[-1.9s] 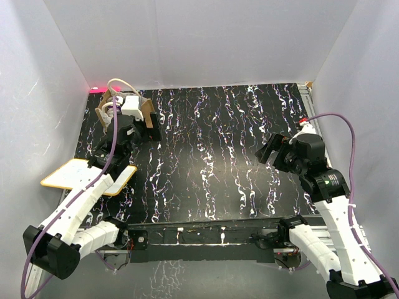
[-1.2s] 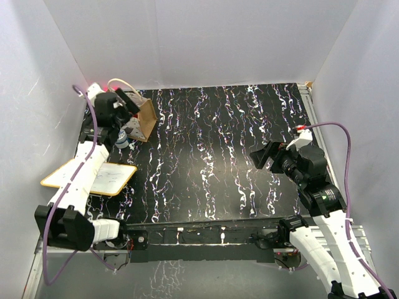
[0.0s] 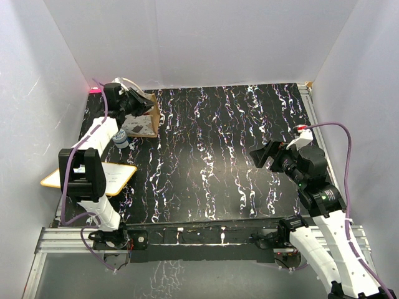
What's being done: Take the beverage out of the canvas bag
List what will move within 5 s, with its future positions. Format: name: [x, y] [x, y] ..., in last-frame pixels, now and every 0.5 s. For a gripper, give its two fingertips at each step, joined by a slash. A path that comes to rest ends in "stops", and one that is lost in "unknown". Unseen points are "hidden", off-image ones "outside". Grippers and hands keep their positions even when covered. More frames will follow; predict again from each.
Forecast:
brown canvas bag: [135, 115] [146, 117] [163, 122] [179, 132] [181, 147] [178, 150] [178, 150] [184, 154] [194, 161] stops
red soda can: hidden hidden hidden [186, 131] [176, 150] [174, 154] [174, 154] [179, 158] [187, 165] stops
purple soda can: hidden hidden hidden hidden [166, 141] [165, 143] [165, 143] [173, 147] [186, 153] [186, 153] hidden
purple soda can: hidden hidden hidden hidden [173, 127] [173, 130] [173, 130] [184, 135] [199, 143] [199, 143] hidden
purple soda can: hidden hidden hidden hidden [182, 136] [181, 140] [181, 140] [189, 146] [201, 156] stops
silver-topped soda can: hidden hidden hidden hidden [192, 146] [190, 151] [190, 151] [195, 159] [202, 169] stops
robot's left gripper: [155, 105]/[155, 104] [183, 113]/[183, 113] [203, 127]/[204, 126] [191, 152]/[192, 152] [162, 168]/[162, 168] [151, 169]/[152, 169] [152, 163]/[152, 163] [154, 167]/[154, 167] [157, 165]/[158, 165] [167, 166]/[168, 166] [165, 164]/[166, 164]
robot's right gripper: [251, 152]/[269, 153] [250, 152]/[269, 154] [249, 152]/[268, 154] [243, 155]/[261, 156] [215, 168]/[229, 167] [177, 139]/[195, 132] [192, 134]/[194, 134] [212, 152]/[213, 152] [215, 152]/[225, 150] [190, 138]/[203, 134] [180, 156]/[191, 151]

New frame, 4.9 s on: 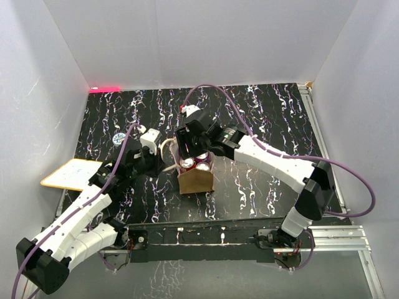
red soda can: [187, 165] hidden hidden hidden hidden [183, 159] [187, 147] [197, 125] hidden [253, 146] [250, 127]
robot's right gripper: [180, 154]/[191, 149] [180, 166]/[193, 159] [180, 171]/[195, 162] [179, 171]/[194, 162] [179, 169]/[193, 161] [176, 155]/[191, 148] [185, 144]/[201, 138] [202, 115]/[221, 110] [243, 110]/[261, 110] [250, 139]/[266, 140] [243, 114]/[257, 115]

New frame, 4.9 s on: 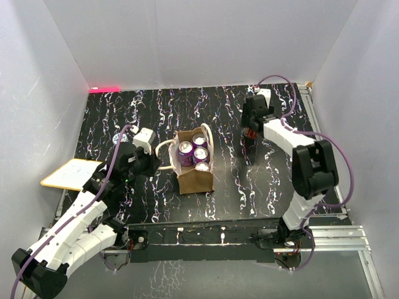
red soda can: [251, 130] [246, 118] [246, 118] [246, 118] hidden [246, 118] stops
robot's right gripper: [247, 122]/[261, 124] [241, 114]/[254, 115] [238, 113]/[257, 113] [240, 153]/[259, 155] [197, 130]/[216, 122] [172, 155]/[182, 132] [181, 159]/[188, 138] [180, 160]/[187, 140] [179, 160]/[185, 142] stops

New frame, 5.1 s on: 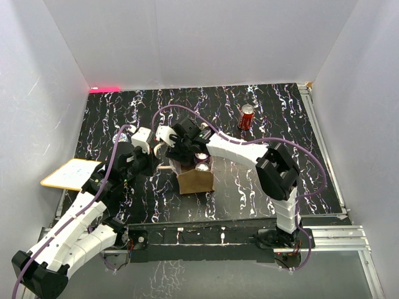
purple soda can: [186, 153] [185, 152] [185, 149] [192, 145] [201, 126] [228, 122] [256, 117] [265, 113] [265, 115] stops
robot's right gripper: [180, 159]/[184, 144] [177, 155]/[184, 141] [180, 144]/[191, 133] [192, 141]/[207, 138] [211, 108]/[227, 110] [261, 120]/[276, 125] [266, 118]/[281, 121] [259, 111]/[273, 111] [258, 111]/[273, 111] [260, 109]/[279, 110] [245, 145]/[263, 146]

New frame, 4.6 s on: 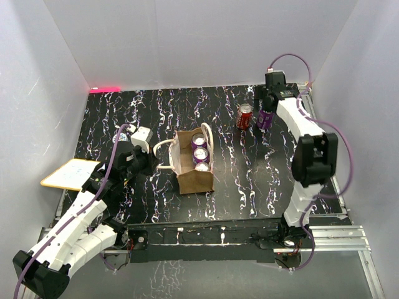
purple soda can: [199, 143] hidden hidden hidden hidden hidden hidden hidden [205, 133] [215, 126] hidden
robot's right gripper: [260, 109]/[279, 110] [245, 145]/[264, 147] [190, 124]/[209, 119] [177, 147]/[193, 141] [187, 147]/[205, 143] [190, 145]/[208, 142] [189, 145]/[208, 142] [191, 144]/[206, 141] [192, 120]/[208, 118] [225, 131]/[242, 130] [252, 152]/[269, 154]

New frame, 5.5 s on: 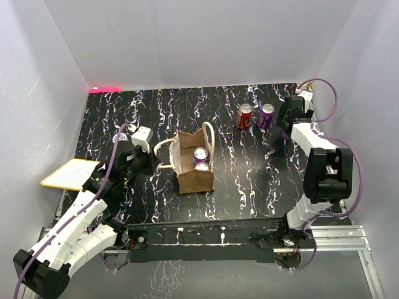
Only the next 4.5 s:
purple soda can: [287, 129] [285, 121] [285, 118] stops
robot's right gripper: [284, 123]/[298, 127] [280, 114]/[293, 117] [279, 114]/[293, 116] [278, 114]/[296, 117] [272, 143]/[290, 150] [242, 132]/[259, 135] [187, 131]/[202, 124] [183, 150]/[197, 142] [190, 156]/[207, 145] [190, 158]/[208, 148]

